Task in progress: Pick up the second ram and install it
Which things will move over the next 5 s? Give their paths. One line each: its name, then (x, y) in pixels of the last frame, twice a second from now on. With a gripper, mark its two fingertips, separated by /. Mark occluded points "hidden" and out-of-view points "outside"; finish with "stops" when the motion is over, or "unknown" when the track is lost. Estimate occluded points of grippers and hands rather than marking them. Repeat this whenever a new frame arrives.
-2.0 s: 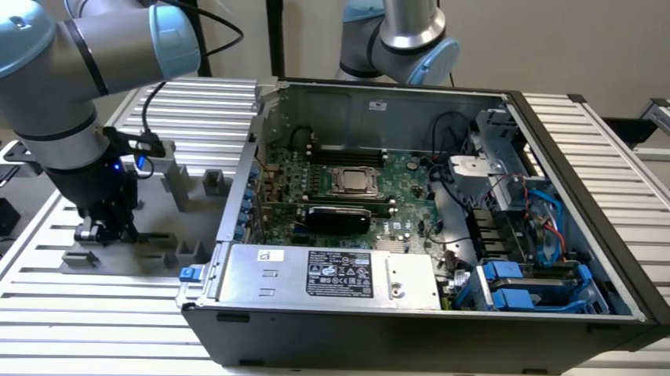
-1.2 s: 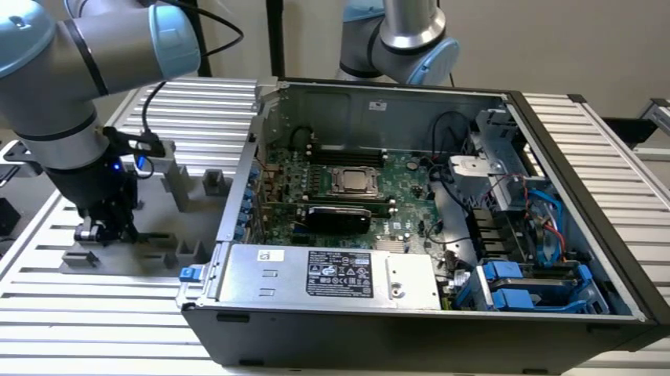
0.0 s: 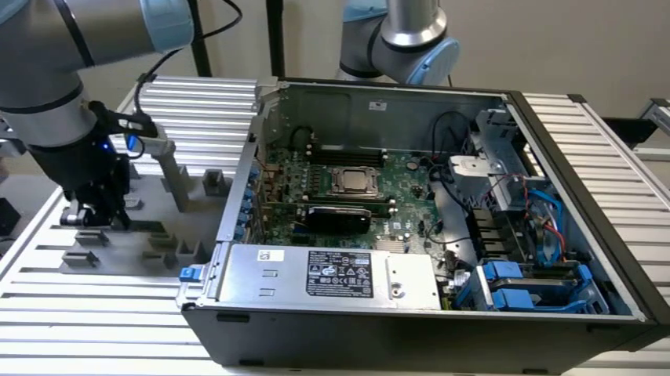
green RAM stick: (115, 226) (109, 215) (104, 203) (100, 191) (99, 179) (109, 167) (119, 154) (129, 142) (148, 139) (167, 137) (186, 137)
gripper: (122, 225)/(122, 225) (116, 215)/(116, 215) (109, 205)/(109, 205) (104, 194)/(104, 194) (105, 182)/(105, 182) (112, 170)/(112, 170) (124, 157)/(124, 157) (137, 144)/(137, 144) (155, 140)/(155, 140) (176, 140)/(176, 140) (196, 140)/(196, 140)

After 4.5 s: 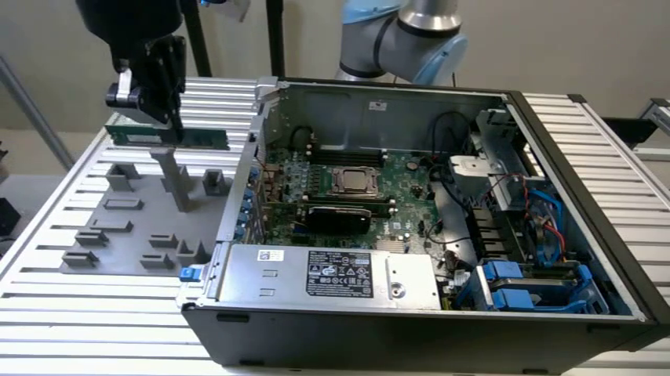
green RAM stick: (167, 137) (186, 137) (205, 137) (225, 137) (246, 138) (266, 138) (287, 138) (308, 139) (327, 142) (346, 145) (358, 143)
gripper: (176, 140)/(176, 140) (196, 140)/(196, 140) (217, 140)/(217, 140) (237, 141)/(237, 141) (257, 141)/(257, 141) (277, 141)/(277, 141) (296, 142)/(296, 142) (316, 143)/(316, 143) (335, 145)/(335, 145) (353, 148)/(353, 148) (365, 146)/(365, 146)

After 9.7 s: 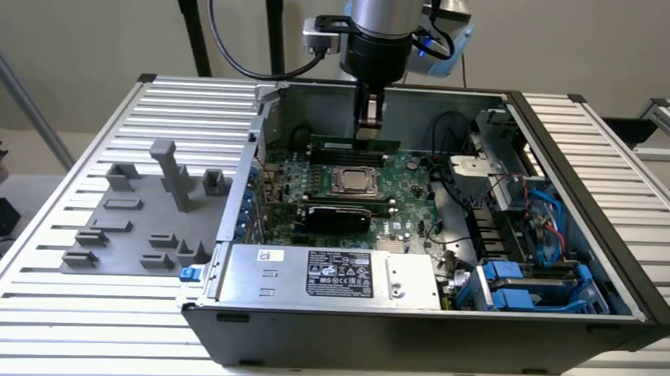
green RAM stick: (355, 145) (354, 150) (353, 156) (352, 161) (351, 166) (351, 171) (351, 176) (350, 180) (350, 183) (349, 186) (349, 190)
gripper: (359, 147)/(359, 147) (359, 152)/(359, 152) (358, 157)/(358, 157) (356, 162)/(356, 162) (355, 166)/(355, 166) (355, 171)/(355, 171) (354, 177)/(354, 177) (354, 181)/(354, 181) (353, 186)/(353, 186) stops

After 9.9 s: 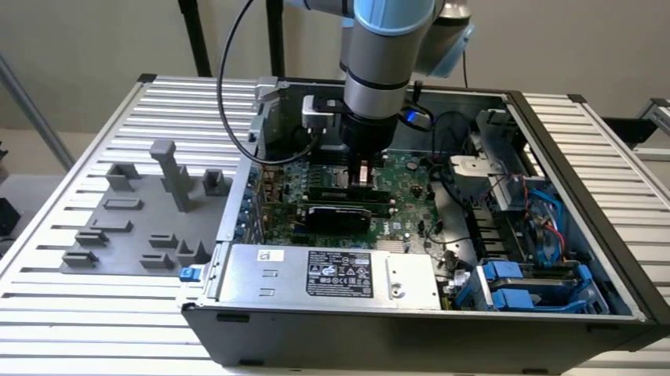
gripper: (353, 196)/(353, 196) (354, 196)/(354, 196) (354, 196)/(354, 196) (354, 196)/(354, 196) (354, 196)/(354, 196) (354, 196)/(354, 196) (354, 196)/(354, 196) (354, 174)/(356, 211) (354, 172)/(356, 211) (354, 167)/(356, 206) (352, 189)/(352, 189)

